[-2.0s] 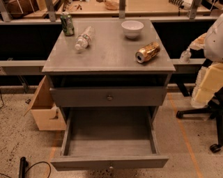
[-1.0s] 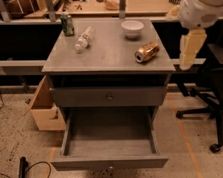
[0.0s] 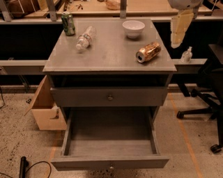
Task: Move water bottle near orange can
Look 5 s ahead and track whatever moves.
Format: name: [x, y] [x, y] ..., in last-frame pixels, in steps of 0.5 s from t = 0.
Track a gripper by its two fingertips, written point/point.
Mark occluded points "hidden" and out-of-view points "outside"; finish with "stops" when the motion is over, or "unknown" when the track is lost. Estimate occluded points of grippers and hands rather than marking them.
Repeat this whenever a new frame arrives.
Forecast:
robot gripper: [159, 0]/[175, 47] [149, 0]/[168, 41] [133, 0]/[156, 34] [113, 1]/[145, 36] [117, 0]/[147, 32] [107, 0]/[136, 29] [94, 0]/[127, 27] [89, 5]/[125, 30] [84, 9]/[123, 33] [78, 8]/[117, 29] [71, 7]/[111, 25]

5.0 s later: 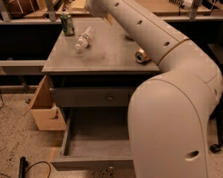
clear plastic water bottle: [85, 38] [85, 38] [85, 38] [85, 38] [84, 38] [85, 37] [95, 33] [107, 28] [111, 28] [110, 29] [109, 29]
robot gripper: [71, 7]/[111, 25] [66, 15]/[106, 28] [63, 21]/[99, 33] [63, 28]/[92, 37] [67, 38]/[89, 42] [75, 43]/[92, 45] [87, 39]/[101, 43] [97, 32]/[110, 41] [100, 31]/[113, 41] [98, 31]/[111, 42] [97, 32]/[109, 43]

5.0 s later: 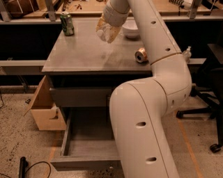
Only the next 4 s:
clear plastic water bottle: [109, 29] [111, 32] [115, 37] [115, 42] [115, 48] [117, 51] [120, 50] stops
robot gripper: [97, 32]/[109, 43] [98, 34]/[110, 45] [101, 39]/[113, 50] [101, 40]/[117, 56] [101, 41]/[122, 62] [101, 41]/[125, 66] [98, 37]/[128, 67] [116, 22]/[140, 61] [151, 0]/[166, 51]

